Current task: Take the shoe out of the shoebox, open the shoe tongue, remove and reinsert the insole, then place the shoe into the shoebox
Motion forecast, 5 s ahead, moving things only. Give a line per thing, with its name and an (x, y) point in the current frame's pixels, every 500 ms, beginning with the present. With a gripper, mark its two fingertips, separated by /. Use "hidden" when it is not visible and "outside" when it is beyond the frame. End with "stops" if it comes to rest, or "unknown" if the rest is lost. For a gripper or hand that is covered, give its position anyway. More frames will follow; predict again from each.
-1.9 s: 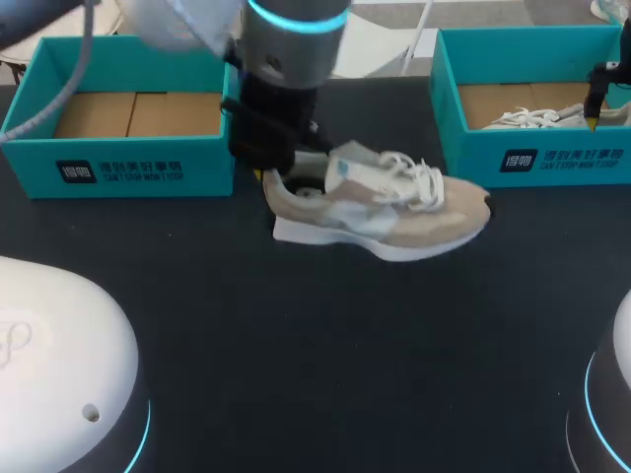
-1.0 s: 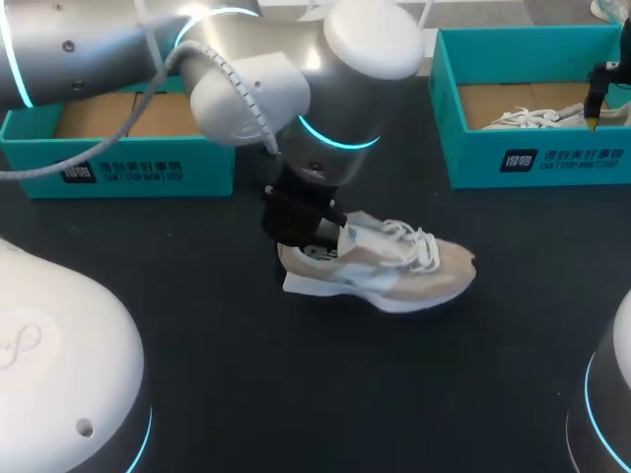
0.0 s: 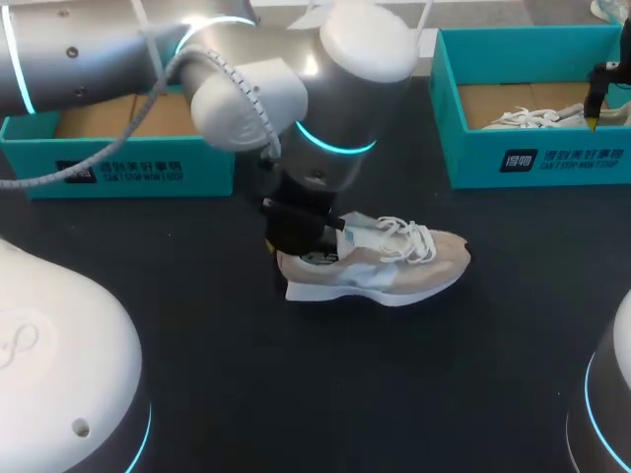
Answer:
beige and white sneaker: (372, 261) (372, 289) stops
black insole with white logo: (373, 267) (374, 295) stops
robot's left gripper: (282, 251)/(275, 249) (285, 285)/(278, 283) (312, 284)/(278, 278) (295, 264)/(239, 270) (264, 256)/(213, 281) (239, 248)/(202, 290) (222, 241)/(203, 293) (217, 252)/(211, 301) (246, 269)/(252, 314) (275, 278)/(284, 322) (294, 275)/(301, 318)

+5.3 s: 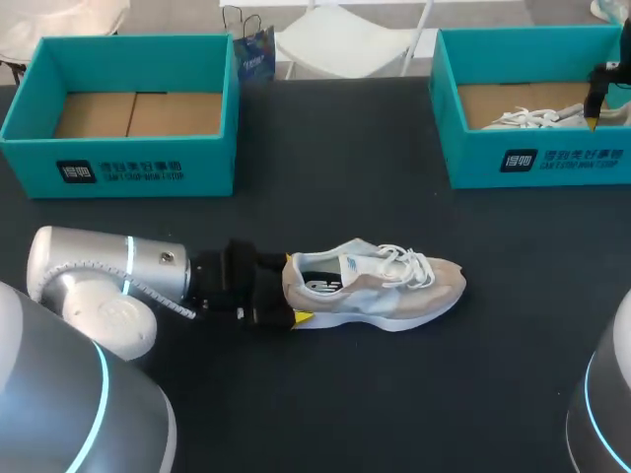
robot's right gripper: (593, 133)/outside (593, 133)/outside (593, 133)/outside (576, 142)/outside (478, 199)/(536, 205) (428, 217)/(486, 224) (390, 239)/(448, 239) (346, 260)/(403, 257) (325, 270)/(379, 263) (344, 291)/(394, 279) (344, 294)/(392, 282)

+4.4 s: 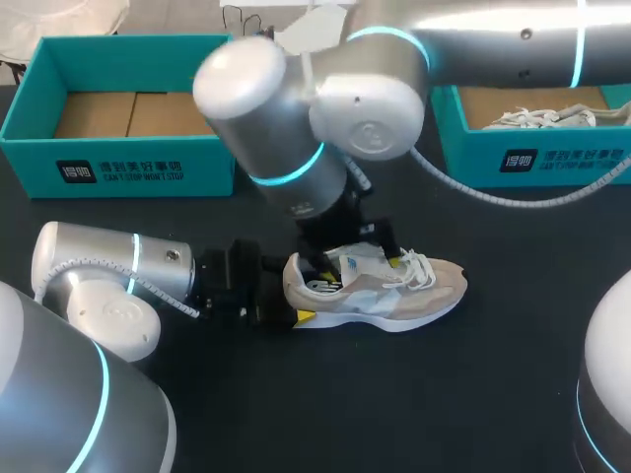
robot's right gripper: (338, 279)/(390, 268) (342, 296)/(390, 284) (345, 287)/(394, 274) (368, 279)/(388, 274) (409, 264)/(410, 263) (443, 265)/(444, 264) (447, 280)/(480, 274) (407, 244)/(460, 230) (348, 216)/(397, 184) (315, 235)/(336, 205) (329, 233)/(329, 233)

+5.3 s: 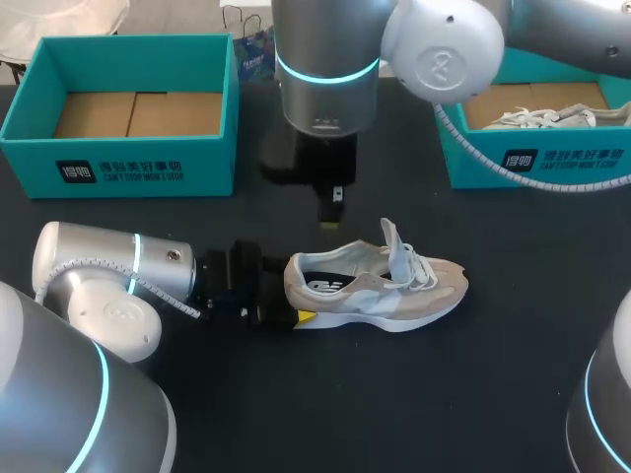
black insole with white logo: (376, 293) (376, 293) (376, 293) (376, 293) (376, 293) (376, 293) (378, 284) (380, 276) (356, 268) (347, 267) (346, 267)
robot's right gripper: (330, 230)/(330, 230) (347, 258)/(347, 258) (344, 259)/(344, 259) (347, 270)/(347, 270) (357, 287)/(357, 287) (351, 293)/(354, 275) (352, 299)/(353, 298) (369, 272)/(369, 271) (345, 251)/(345, 251) (323, 254)/(325, 244) (334, 267)/(338, 241)

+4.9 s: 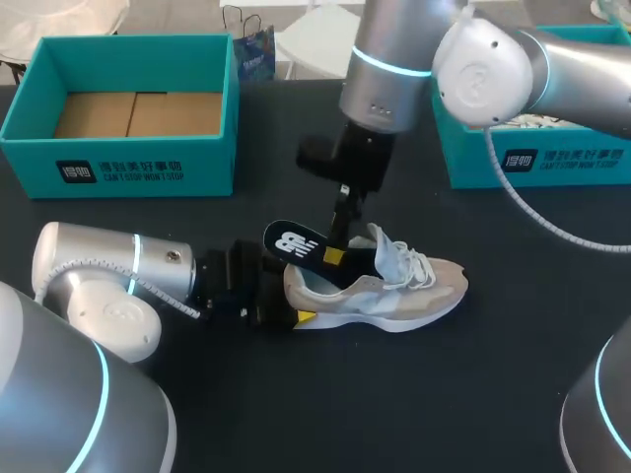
black insole with white logo: (346, 267) (346, 267) (346, 267) (346, 267) (340, 247) (326, 196) (330, 175) (328, 144) (357, 127) (367, 124) (376, 117)
robot's right gripper: (331, 264)/(336, 238) (335, 263)/(337, 242) (328, 261)/(327, 249) (321, 268)/(319, 263) (311, 263)/(311, 262) (292, 192)/(292, 191) (303, 156)/(303, 155) (301, 127)/(301, 126) (334, 83)/(334, 84) (344, 89)/(344, 90) (354, 78)/(354, 78)

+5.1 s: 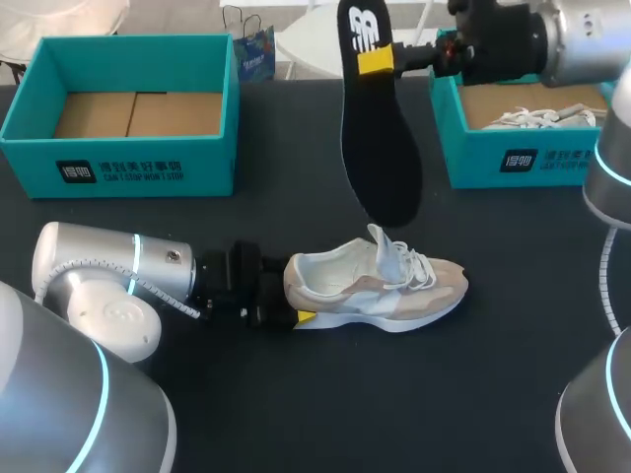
black insole with white logo: (379, 115) (385, 131) (396, 166) (406, 202) stops
robot's left gripper: (307, 280)/(313, 318) (307, 280)/(313, 318) (307, 280)/(313, 318) (307, 280)/(313, 318) (307, 280)/(313, 318) (303, 277)/(310, 319) (288, 265)/(295, 309) (284, 261)/(290, 305) (280, 256)/(287, 302) (287, 243)/(299, 279) (301, 241)/(311, 281)
robot's right gripper: (358, 72)/(357, 72) (362, 83)/(362, 84) (376, 114)/(376, 115) (387, 150)/(387, 151) stops

